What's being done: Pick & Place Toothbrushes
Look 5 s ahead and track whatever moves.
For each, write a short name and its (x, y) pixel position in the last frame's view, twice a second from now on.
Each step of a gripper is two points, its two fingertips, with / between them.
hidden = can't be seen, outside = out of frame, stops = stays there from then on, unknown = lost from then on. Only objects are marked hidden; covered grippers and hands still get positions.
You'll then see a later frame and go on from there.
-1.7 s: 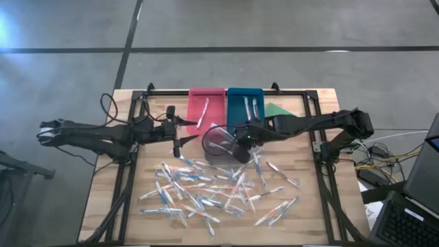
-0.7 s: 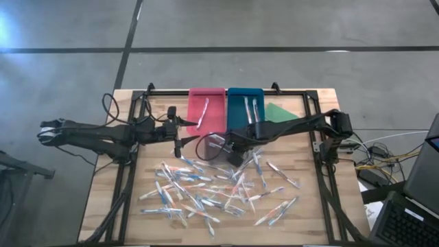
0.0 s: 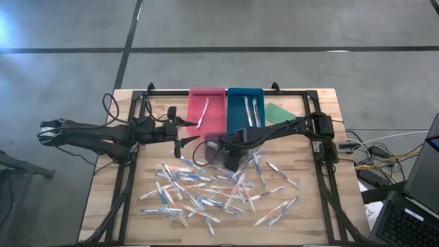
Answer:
robot's right gripper: (232, 155)/(233, 154) (232, 156)/(234, 153) (230, 152)/(233, 146) (235, 141)/(236, 137) (254, 130)/(254, 129) (271, 122)/(271, 121) (277, 122)/(277, 122) (275, 124)/(275, 124) (278, 126)/(278, 126) (281, 134)/(281, 134) (284, 144)/(284, 144)

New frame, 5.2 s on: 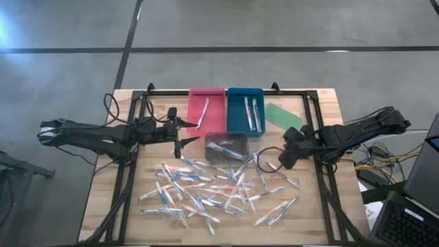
wrapped pink toothbrush: (283, 175) (283, 175) (283, 175) (283, 175) (283, 175) (283, 175) (283, 175) (280, 173) (268, 171) (254, 168) (241, 161)
robot's right gripper: (284, 147)/(284, 147) (284, 160)/(284, 160) (275, 175)/(275, 175) (278, 177)/(280, 173) (278, 174)/(283, 168) (277, 175)/(281, 170) (279, 172)/(281, 171) (278, 173)/(278, 173) (264, 170)/(264, 170) (250, 180)/(250, 179) (236, 161)/(236, 161)

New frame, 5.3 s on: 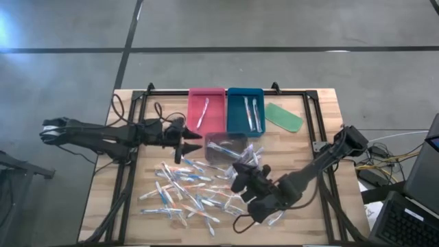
wrapped pink toothbrush: (238, 161) (238, 161) (238, 161) (238, 161) (237, 161) (237, 160) (236, 157) (230, 133) (212, 105) (203, 99) (198, 92)
robot's left gripper: (202, 138)/(202, 147) (212, 149)/(210, 157) (222, 157)/(219, 164) (233, 165)/(229, 172) (233, 166)/(230, 170) (232, 168)/(231, 169) (232, 165)/(231, 166) (229, 140)/(228, 141) (206, 104)/(207, 105) (199, 98)/(200, 99) (194, 96)/(196, 97)

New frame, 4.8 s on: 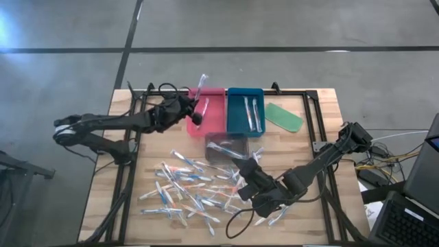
wrapped pink toothbrush: (198, 95) (198, 87) (199, 88) (203, 96) (206, 103) (203, 106) (201, 109) stops
robot's left gripper: (196, 99)/(197, 99) (194, 95)/(195, 95) (196, 98)/(197, 98) (197, 104)/(198, 104) (203, 111)/(204, 111) (199, 116)/(200, 116) (198, 116)/(199, 116) (198, 116)/(199, 116) (197, 116)/(200, 116) (197, 116)/(201, 116) (204, 118)/(208, 118)
robot's right gripper: (235, 161)/(233, 158) (241, 147)/(241, 145) (267, 120)/(268, 119) (284, 108)/(287, 105) (282, 112)/(286, 107) stops

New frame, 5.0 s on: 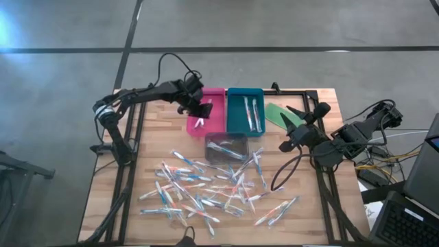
robot's left gripper: (204, 118)/(208, 118) (207, 111)/(210, 112) (200, 104)/(203, 107) (199, 118)/(201, 124) (201, 135)/(202, 142) (201, 148)/(202, 154) (206, 174)/(203, 180) (215, 187)/(212, 193) stops
robot's right gripper: (281, 113)/(287, 107) (281, 112)/(287, 106) (283, 111)/(286, 108) (269, 130)/(270, 128) (248, 163)/(248, 159) (254, 169)/(254, 164) (266, 156)/(268, 153) (270, 154)/(272, 148) stops

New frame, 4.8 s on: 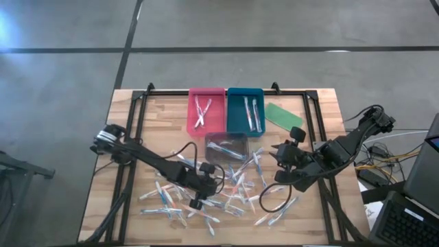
wrapped white toothbrush: (224, 194) (224, 191) (228, 177) (227, 160) (216, 151) (222, 155) (233, 164) (236, 164) (238, 165) (241, 142) (244, 119)
robot's left gripper: (214, 189)/(212, 195) (214, 189)/(214, 191) (219, 174)/(218, 175) (217, 153)/(217, 153) (206, 150)/(206, 150) (217, 158)/(217, 158) (230, 167)/(230, 167) (232, 169)/(232, 169) (230, 166)/(229, 172) (211, 151)/(210, 160) (208, 150)/(206, 159)
robot's right gripper: (270, 152)/(272, 147) (270, 150)/(271, 147) (267, 149)/(268, 148) (259, 152)/(261, 149) (243, 166)/(245, 159) (235, 168)/(237, 159) (234, 170)/(235, 164) (234, 168)/(234, 167) (234, 168)/(234, 167) (240, 143)/(240, 143) (240, 113)/(240, 113)

